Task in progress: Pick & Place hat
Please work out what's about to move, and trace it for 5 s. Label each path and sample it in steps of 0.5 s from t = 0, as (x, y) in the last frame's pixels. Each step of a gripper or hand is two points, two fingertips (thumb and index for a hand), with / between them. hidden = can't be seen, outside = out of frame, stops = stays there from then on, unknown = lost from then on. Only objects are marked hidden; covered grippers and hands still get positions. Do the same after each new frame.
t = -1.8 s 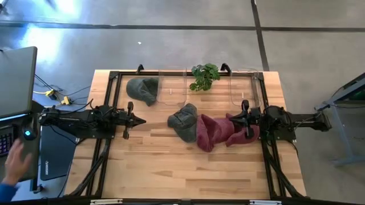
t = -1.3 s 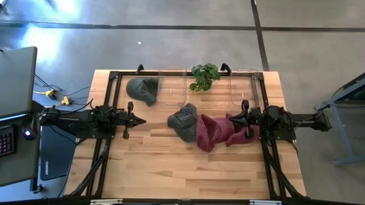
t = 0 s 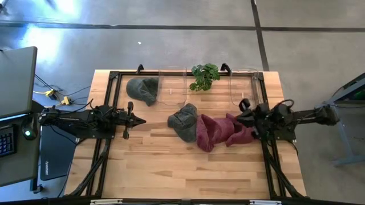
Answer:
maroon baseball cap: (214, 132) (214, 132) (214, 132) (213, 132) (209, 134) (201, 137) (195, 139) (186, 141) (183, 142) (178, 142) (172, 142)
maroon baseball cap: (241, 130) (241, 130) (241, 130) (241, 131) (241, 132) (236, 134) (230, 139) (224, 143) (221, 147) (216, 147) (210, 146)
gray baseball cap: (184, 122) (184, 122) (184, 122) (184, 122) (183, 123) (177, 124) (172, 125) (166, 125) (165, 125) (161, 124) (156, 123)
robot's right gripper: (233, 118)/(233, 118) (212, 123)/(212, 118) (228, 132)/(232, 126) (225, 130)/(232, 128) (228, 130)/(235, 129) (215, 130)/(220, 130) (212, 133)/(216, 132) (207, 138)/(209, 137) (202, 148)/(207, 145) (197, 143)/(201, 142) (191, 144)/(193, 143)

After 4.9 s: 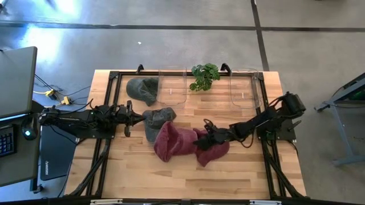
maroon baseball cap: (174, 142) (165, 139) (170, 131) (181, 141) (173, 173) (179, 158) (173, 135) (162, 132) (170, 132) (173, 135) (169, 140)
maroon baseball cap: (212, 146) (203, 145) (202, 140) stops
gray baseball cap: (158, 124) (151, 121) (149, 120) (154, 124) stops
robot's left gripper: (147, 119)/(147, 119) (147, 119)/(147, 119) (146, 117)/(146, 117) (159, 141)/(159, 141) (157, 144)/(157, 144) (151, 155)/(151, 155) (144, 154)/(144, 154) (164, 172)/(164, 172) (181, 151)/(178, 158) (182, 145)/(178, 158) (184, 142)/(181, 154)
robot's right gripper: (193, 143)/(195, 142) (185, 141)/(186, 140) (193, 137)/(193, 137) (203, 145)/(203, 144) (198, 176)/(198, 176) (196, 172)/(196, 172) (195, 146)/(195, 146) (186, 147)/(187, 147) (197, 150)/(197, 150) (201, 156)/(201, 156) (201, 159)/(201, 159)

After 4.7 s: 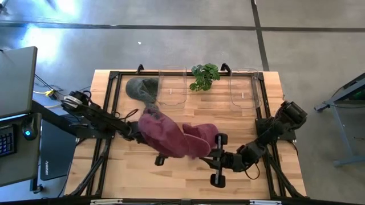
maroon baseball cap: (171, 136) (168, 142) (170, 141) (171, 140) (174, 109) (179, 126) (181, 125) (181, 127) (179, 132) (179, 141) (181, 145)
robot's left gripper: (187, 143)/(184, 155) (183, 143)/(179, 156) (190, 151)/(189, 157) (189, 154)/(189, 154) (165, 130)/(165, 130) (166, 147)/(166, 147) (170, 143)/(170, 143) (173, 151)/(173, 151) (167, 152)/(167, 152) (164, 156)/(164, 156) (164, 150)/(164, 150)
robot's right gripper: (201, 158)/(201, 157) (201, 158)/(201, 158) (199, 158)/(199, 158) (197, 153)/(197, 151) (210, 136)/(215, 130) (205, 147)/(209, 140) (180, 143)/(180, 140) (182, 127)/(182, 127) (183, 134)/(183, 134) (187, 125)/(190, 121) (183, 150)/(183, 150)

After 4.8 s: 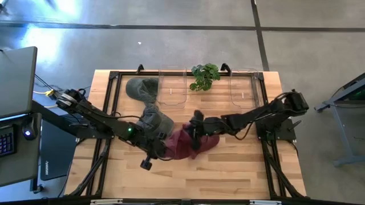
maroon baseball cap: (180, 144) (182, 147) (184, 150) (185, 153) (184, 153) (182, 150) (182, 145) (182, 141) (182, 144) stops
robot's left gripper: (165, 156)/(165, 156) (166, 151)/(166, 151) (167, 153)/(167, 153) (165, 153)/(165, 153) (166, 154)/(166, 154) (167, 149)/(167, 149) (169, 138)/(169, 138) stops
robot's right gripper: (180, 132)/(180, 132) (184, 140)/(184, 140) (185, 158)/(185, 158) (190, 157)/(190, 157) (188, 153)/(188, 153) (183, 156)/(183, 156) (179, 158)/(179, 158) (175, 142)/(175, 142) (185, 134)/(185, 134) (185, 156)/(185, 156) (183, 147)/(183, 147)

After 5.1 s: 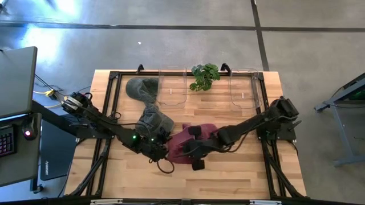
maroon baseball cap: (183, 146) (182, 149) (182, 149) (182, 146) (181, 143) (182, 143) (182, 144) (181, 145) (177, 126) (174, 102) (170, 78)
robot's left gripper: (171, 138)/(171, 138) (170, 136)/(170, 136) (171, 133)/(171, 133) (171, 135)/(171, 135) (167, 130)/(167, 130) (167, 131)/(167, 131) (167, 132)/(167, 132) (168, 132)/(167, 132) (149, 105)/(148, 107) (147, 97)/(147, 97) (151, 99)/(151, 99)
robot's right gripper: (184, 149)/(184, 149) (186, 155)/(186, 155) (189, 161)/(189, 161) (184, 150)/(184, 150) (188, 153)/(188, 153) (195, 169)/(192, 161) (192, 159)/(188, 152) (189, 161)/(189, 161) (185, 135)/(185, 135) (179, 73)/(179, 72) (173, 68)/(173, 67)

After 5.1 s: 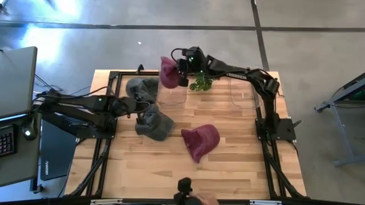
maroon baseball cap: (201, 141) (201, 141) (201, 141) (201, 141) (201, 141) (201, 141) (201, 141) (201, 141) (201, 141) (196, 144) (190, 140)
human hand: (192, 203)/(190, 194) (191, 195)/(188, 187) (191, 189)/(187, 179) outside outside outside outside outside outside outside outside
robot's left gripper: (153, 101)/(153, 101) (164, 91)/(164, 91) (165, 85)/(165, 85) (164, 82)/(164, 82) (154, 67)/(154, 67) (160, 68)/(160, 68) (167, 94)/(167, 94) (171, 128)/(171, 128) (175, 143)/(175, 143) (173, 143)/(173, 143) (166, 138)/(166, 138)
robot's right gripper: (173, 69)/(173, 69) (172, 72)/(172, 71) (171, 73)/(171, 70) (173, 64)/(174, 56) (184, 72)/(184, 70) (186, 57)/(186, 56) (188, 102)/(188, 102) (218, 142)/(220, 139) (217, 134)/(220, 131) (208, 140)/(209, 137) (204, 145)/(204, 144)

